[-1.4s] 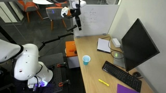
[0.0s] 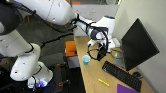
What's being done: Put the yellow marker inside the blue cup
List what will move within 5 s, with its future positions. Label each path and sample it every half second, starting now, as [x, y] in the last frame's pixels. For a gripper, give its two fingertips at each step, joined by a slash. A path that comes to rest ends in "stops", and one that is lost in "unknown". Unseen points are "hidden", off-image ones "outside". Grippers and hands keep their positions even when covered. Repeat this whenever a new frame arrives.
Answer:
gripper: [99, 60]/[103, 54] [102, 63]/[107, 58] [103, 66]/[108, 60] [104, 79]/[109, 73] [106, 81]/[110, 75] [106, 85]/[109, 79] [105, 87]/[107, 80] [105, 86]/[106, 82] [106, 84]/[107, 83] [108, 83]/[108, 83] [106, 85]/[107, 82]

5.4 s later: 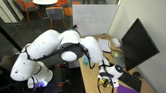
yellow marker: [104, 83] [106, 81] [108, 74] [111, 68] [111, 63] [103, 59] [95, 56] [90, 55] [88, 57] [88, 58] [88, 58]
gripper: [104, 86]/[106, 81] [106, 84]/[106, 82] [111, 75]/[112, 74] [111, 69]/[112, 67] [113, 64]/[114, 63] [104, 59]/[105, 58] [94, 58]/[96, 57] [90, 56]/[92, 55] [87, 57]/[89, 57] [87, 58]/[89, 58] [88, 59]/[89, 58]

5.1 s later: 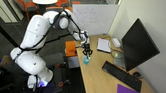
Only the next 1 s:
gripper: [88, 59]/[89, 58] [86, 57]/[91, 56] [88, 55]/[95, 55]

